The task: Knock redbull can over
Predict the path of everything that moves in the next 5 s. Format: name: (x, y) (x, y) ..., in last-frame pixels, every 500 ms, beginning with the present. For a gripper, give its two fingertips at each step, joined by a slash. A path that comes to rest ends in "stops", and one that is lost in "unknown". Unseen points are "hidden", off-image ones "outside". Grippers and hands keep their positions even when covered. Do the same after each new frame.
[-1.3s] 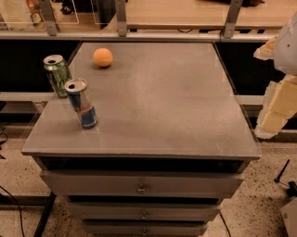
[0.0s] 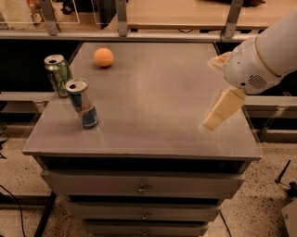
blue and silver Red Bull can: (82, 104) (82, 104) (82, 104) (82, 104) (82, 104) (82, 104) (79, 105) (76, 107) (75, 109) (93, 96) (109, 87)
robot gripper: (202, 128)/(209, 63) (165, 127)/(174, 65) (137, 128)/(148, 69) (115, 128)/(126, 72) (96, 127)/(107, 75) (78, 128)/(90, 79) (67, 125)/(80, 84) (60, 120)/(73, 89) (60, 113)/(70, 93) (79, 101)/(86, 82) (98, 95)/(102, 75)

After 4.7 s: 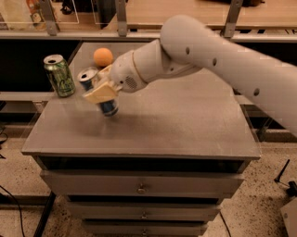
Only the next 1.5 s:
blue and silver Red Bull can: (98, 92) (114, 85) (128, 93) (143, 113)
robot gripper: (85, 96)/(92, 78) (104, 94)/(108, 74) (123, 107)/(122, 86) (139, 128)/(136, 107)

